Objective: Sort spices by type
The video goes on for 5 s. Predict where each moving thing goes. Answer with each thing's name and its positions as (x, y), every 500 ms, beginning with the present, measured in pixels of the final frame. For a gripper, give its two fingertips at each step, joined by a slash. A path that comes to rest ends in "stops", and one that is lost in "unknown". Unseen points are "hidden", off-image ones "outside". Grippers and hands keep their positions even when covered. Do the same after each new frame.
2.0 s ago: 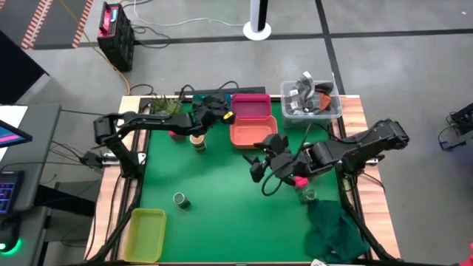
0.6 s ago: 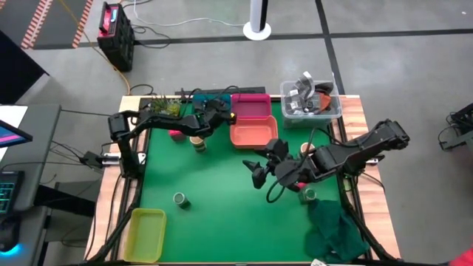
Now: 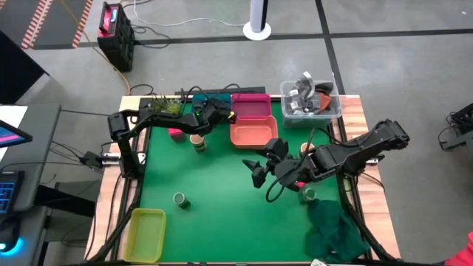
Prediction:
copper-lidded spice jar: (198, 143) (198, 143) (198, 143) (198, 143) (198, 143) (198, 143) (199, 142) (200, 142) (217, 126) (234, 111) (242, 106)
robot's left gripper: (218, 104)/(229, 107) (211, 97)/(223, 101) (215, 132)/(219, 142) (188, 150)/(191, 163) (191, 134)/(195, 149) (195, 128)/(199, 145) (197, 135)/(200, 151) (199, 139)/(201, 150) (214, 122)/(217, 133) (232, 101)/(237, 110) (238, 98)/(243, 108)
robot's right gripper: (243, 161)/(254, 150) (252, 164)/(264, 155) (256, 176)/(268, 166) (245, 188)/(256, 178) (246, 189)/(257, 179) (244, 182)/(256, 173) (245, 178)/(257, 168) (248, 180)/(259, 171) (247, 183)/(259, 174) (249, 181)/(261, 174) (249, 180)/(262, 175)

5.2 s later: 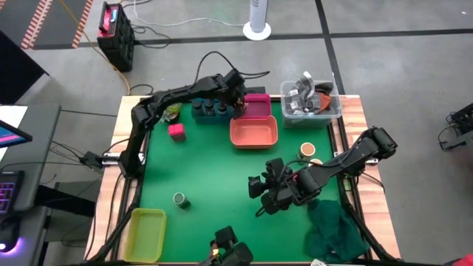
copper-lidded spice jar: (305, 153) (305, 153) (305, 153) hidden hidden (305, 153) (305, 153) (303, 151) (297, 140) (272, 115) (260, 106)
robot's left gripper: (237, 98)/(242, 108) (237, 98)/(242, 109) (241, 86)/(246, 98) (245, 112)/(247, 125) (227, 133)/(229, 147) (203, 136)/(206, 150) (201, 138)/(203, 152) (201, 138)/(203, 152) (200, 138)/(203, 151) (205, 139)/(205, 154) (198, 147)/(199, 160)
robot's right gripper: (249, 177)/(262, 173) (249, 174)/(262, 170) (274, 166)/(288, 162) (288, 154)/(305, 145) (293, 145)/(311, 136) (301, 152)/(317, 144) (298, 156)/(314, 149) (297, 157)/(308, 151) (284, 146)/(296, 140) (262, 116)/(273, 108) (256, 107)/(265, 98)

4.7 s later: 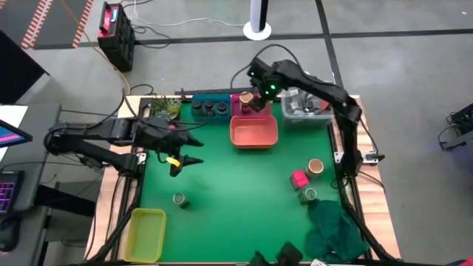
robot's left gripper: (204, 147)/(203, 161) (195, 146)/(197, 159) (194, 145)/(196, 158) (195, 143)/(197, 155) (196, 141)/(198, 153) (196, 145)/(197, 155) (197, 147)/(199, 157) (198, 149)/(199, 159) (201, 146)/(202, 157) (208, 139)/(210, 147) (209, 124)/(211, 131)
robot's right gripper: (257, 106)/(267, 98) (255, 110)/(263, 102) (253, 114)/(263, 103) (256, 109)/(268, 98) (259, 139)/(270, 125) (280, 154)/(294, 144) (300, 162)/(317, 158) (306, 168)/(322, 164) (304, 174)/(320, 171) (302, 167)/(317, 164) (272, 139)/(285, 133)

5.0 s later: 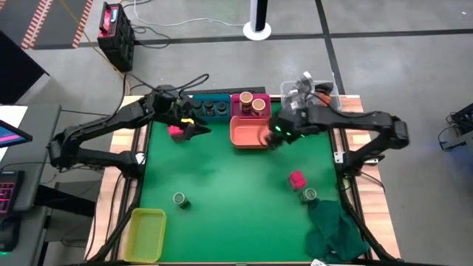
robot's left gripper: (209, 124)/(211, 131) (207, 120)/(209, 128) (204, 125)/(206, 132) (203, 126)/(205, 134) (203, 128)/(205, 136) (203, 128)/(205, 136) (197, 122)/(199, 133) (185, 133)/(189, 144) (182, 128)/(186, 139) (180, 119)/(182, 132) (178, 122)/(180, 134)
robot's right gripper: (272, 139)/(285, 133) (244, 115)/(254, 108) (239, 110)/(249, 102) (240, 108)/(250, 99) (241, 112)/(248, 102) (241, 113)/(250, 100) (244, 111)/(254, 97) (234, 146)/(245, 129) (239, 171)/(254, 155) (240, 178)/(256, 164) (241, 179)/(257, 165)

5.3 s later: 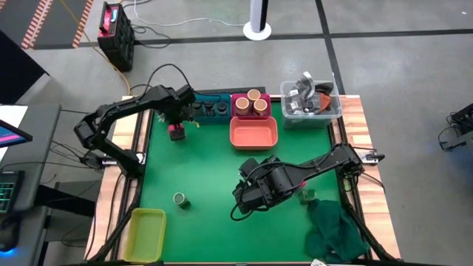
pink-lidded square spice jar: (177, 133) (178, 134) (181, 136) (190, 140) (199, 143) (211, 141) (228, 131) (241, 127) (242, 129) hidden hidden
robot's left gripper: (178, 121)/(180, 135) (172, 129)/(175, 142) (175, 134)/(177, 142) (178, 131)/(181, 139) (188, 147)/(191, 155) (208, 138)/(210, 147) (224, 127)/(226, 136) (235, 122)/(241, 128) (236, 125)/(242, 130) (234, 127)/(243, 134) (242, 122)/(248, 133)
robot's right gripper: (241, 179)/(257, 164) (243, 179)/(258, 164) (246, 179)/(261, 164) (248, 167)/(260, 152) (234, 159)/(244, 144) (250, 147)/(260, 132) (262, 146)/(274, 136) (268, 153)/(281, 144) (273, 146)/(286, 139) (271, 149)/(285, 141) (274, 152)/(288, 145)

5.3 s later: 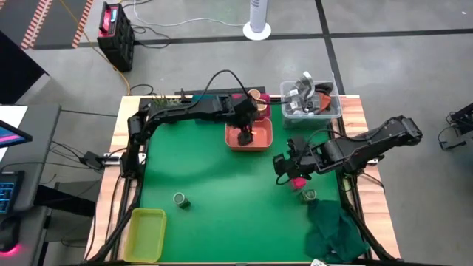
pink-lidded square spice jar: (296, 181) (296, 181) (296, 181) hidden hidden (296, 181) (295, 182) (293, 183) (292, 179) (279, 159) (265, 137)
robot's left gripper: (249, 120)/(252, 133) (252, 119)/(255, 132) (246, 116)/(249, 129) (237, 106)/(242, 118) (241, 113)/(245, 126) (227, 108)/(231, 122) (215, 108)/(218, 123) (213, 111)/(216, 126) (211, 111)/(214, 126) (210, 107)/(214, 122) (206, 115)/(209, 130)
robot's right gripper: (273, 157)/(287, 151) (268, 160)/(282, 156) (274, 167)/(288, 164) (277, 169)/(291, 165) (284, 175)/(297, 167) (290, 178)/(306, 169) (288, 182)/(304, 172) (283, 184)/(298, 176) (285, 179)/(294, 174) (269, 160)/(279, 156) (254, 130)/(264, 128)

